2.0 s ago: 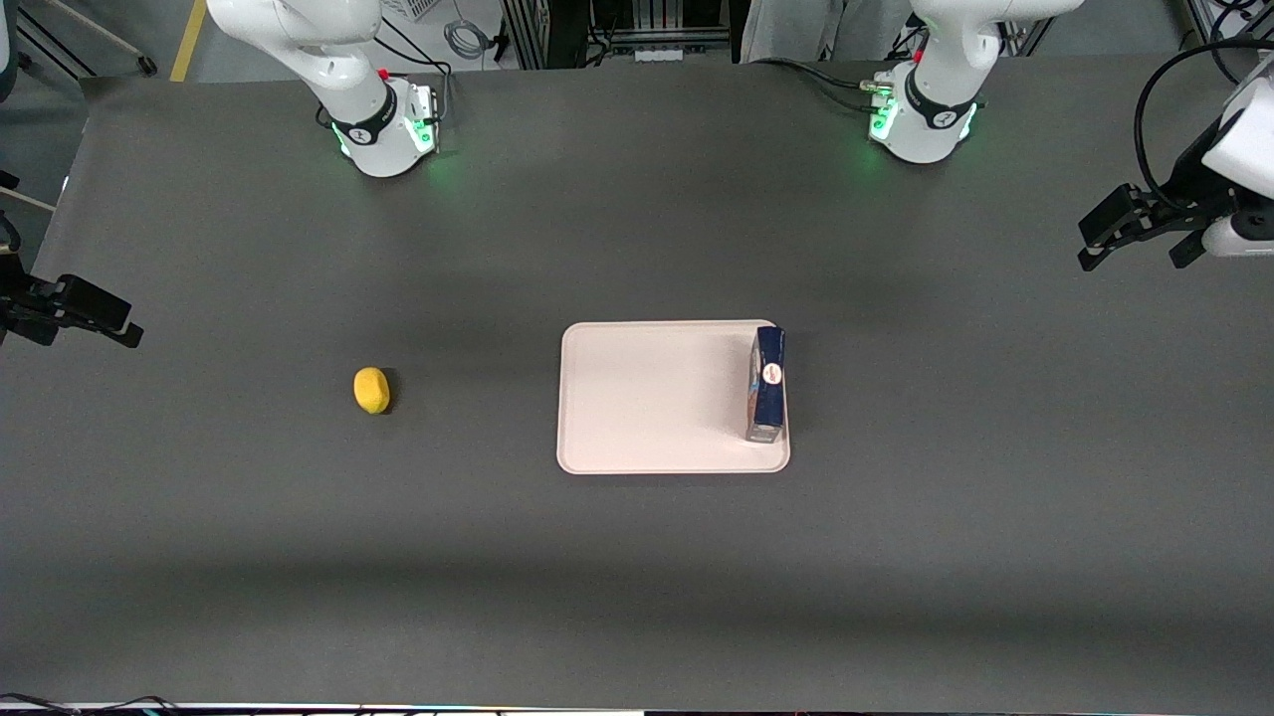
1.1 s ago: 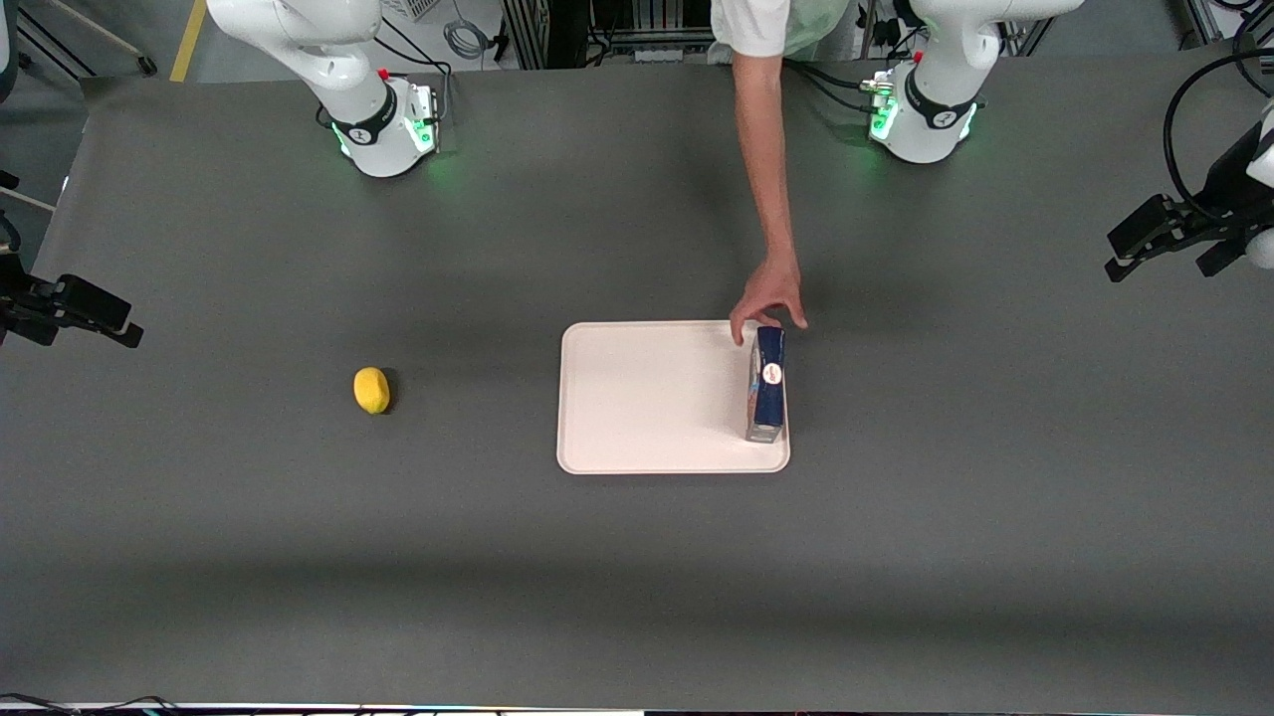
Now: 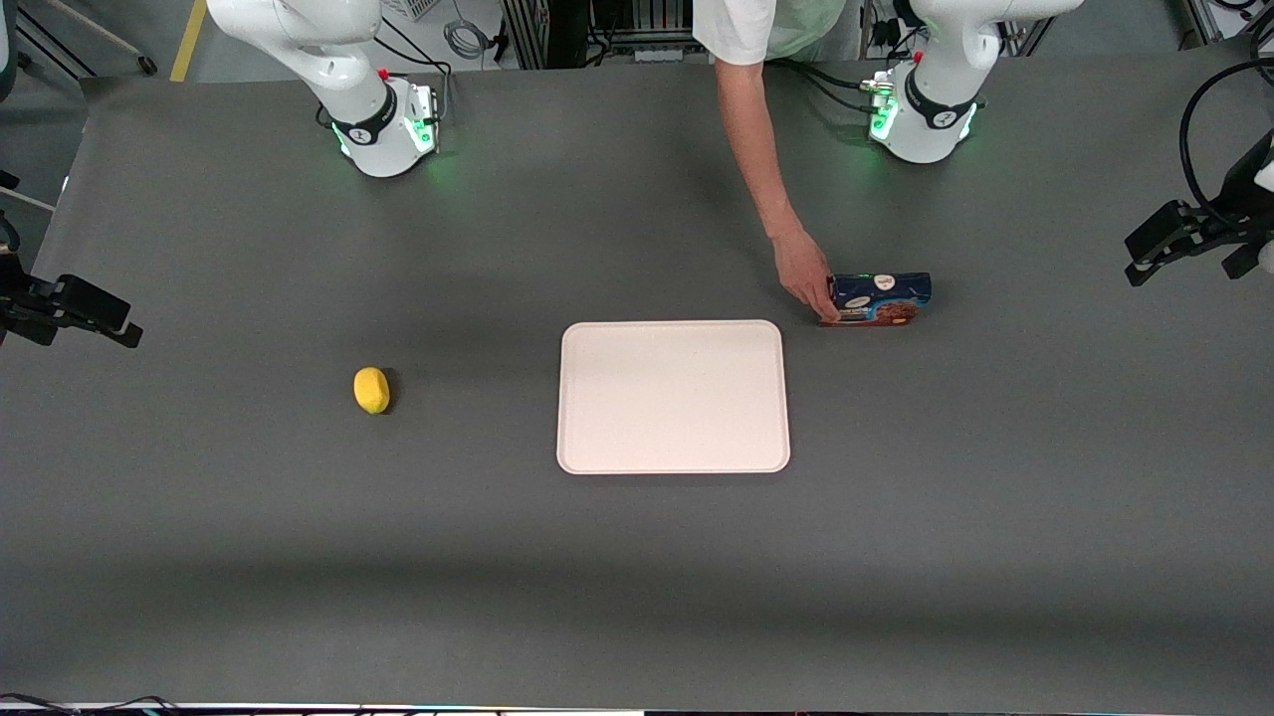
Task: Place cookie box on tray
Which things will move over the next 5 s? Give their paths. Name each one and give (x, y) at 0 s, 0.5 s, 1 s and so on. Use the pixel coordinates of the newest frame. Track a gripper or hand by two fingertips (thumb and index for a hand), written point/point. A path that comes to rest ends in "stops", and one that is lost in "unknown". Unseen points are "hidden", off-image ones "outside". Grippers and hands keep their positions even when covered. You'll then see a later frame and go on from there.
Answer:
right gripper: (1135, 282)/(1232, 276) (1135, 281)/(1234, 273) (1142, 279)/(1241, 273) (1143, 278)/(1244, 273) (1143, 278)/(1244, 273) (1134, 273)/(1239, 281) (1119, 261)/(1218, 303) (1103, 267)/(1179, 332) (1067, 284)/(1112, 351) (999, 290)/(1007, 345) (946, 283)/(956, 332)
human hand: (830, 284)/(836, 320) (814, 228)/(803, 271) (752, 46)/(738, 71) outside outside outside (818, 6)/(806, 12) (805, 14)/(783, 35) (792, 16)/(778, 34) outside outside

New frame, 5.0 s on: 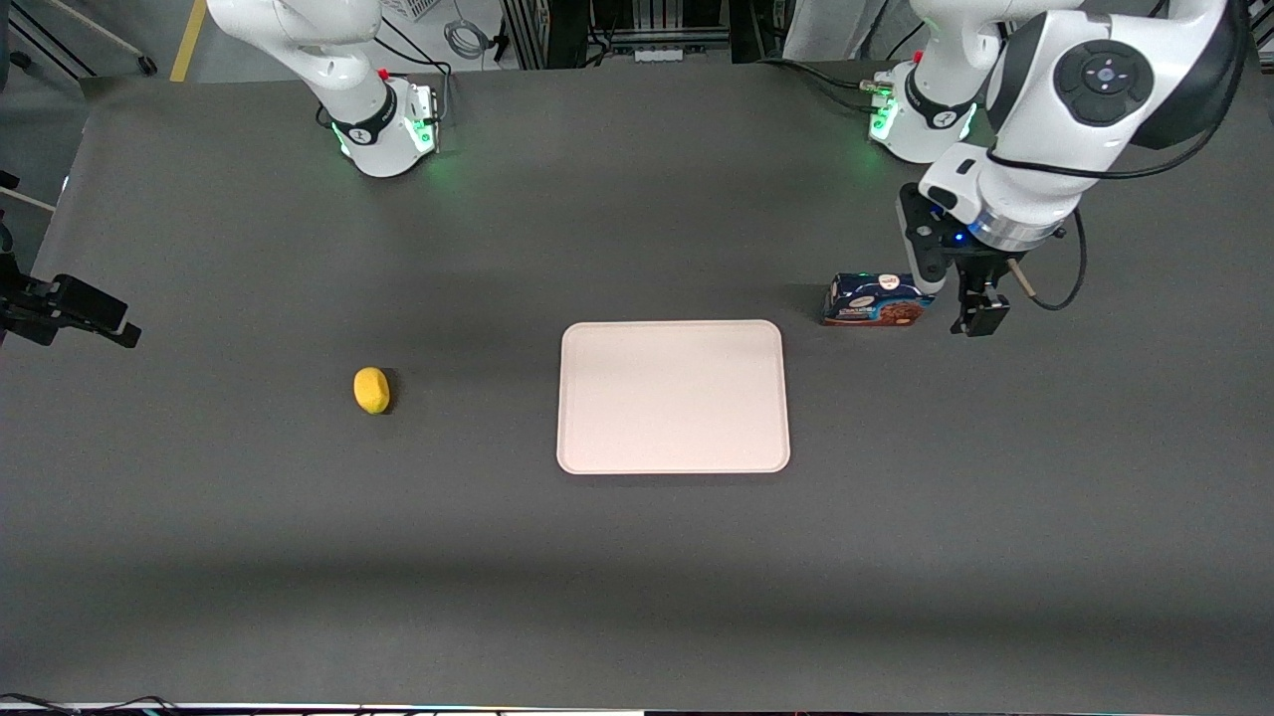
right gripper: (948, 282)/(958, 332) (906, 290)/(918, 334) (887, 280)/(901, 319) (882, 276)/(898, 313) (882, 274)/(898, 310) (882, 273)/(898, 308) (881, 274)/(896, 307) (878, 281)/(888, 309) (878, 282)/(886, 305) (881, 286)/(889, 307) (896, 294)/(904, 318)

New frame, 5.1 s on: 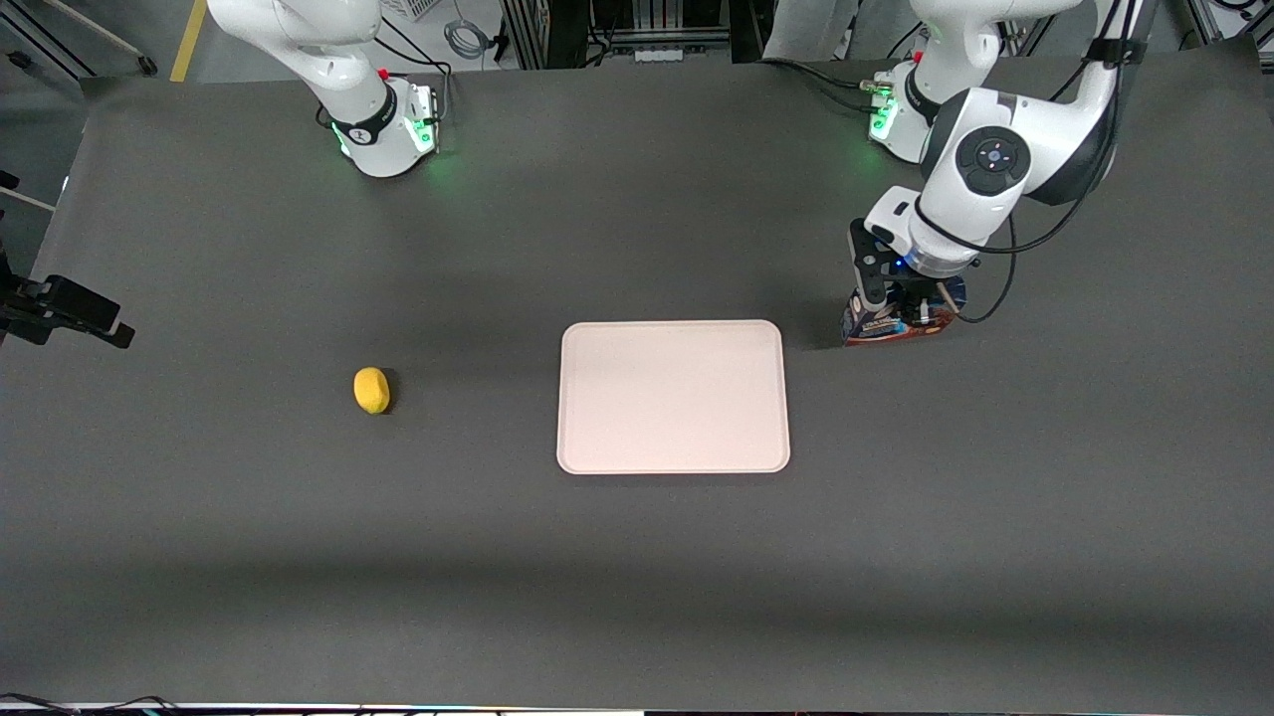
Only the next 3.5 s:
blue cookie box: (902, 312) (916, 301) (889, 287) (799, 279) (751, 282) (745, 335) (754, 360) (752, 368)
right gripper: (900, 296)/(908, 320) (914, 287)/(926, 311) (887, 272)/(909, 296) (789, 260)/(820, 273) (731, 270)/(770, 272) (729, 332)/(763, 334) (738, 358)/(772, 360) (736, 366)/(770, 368)

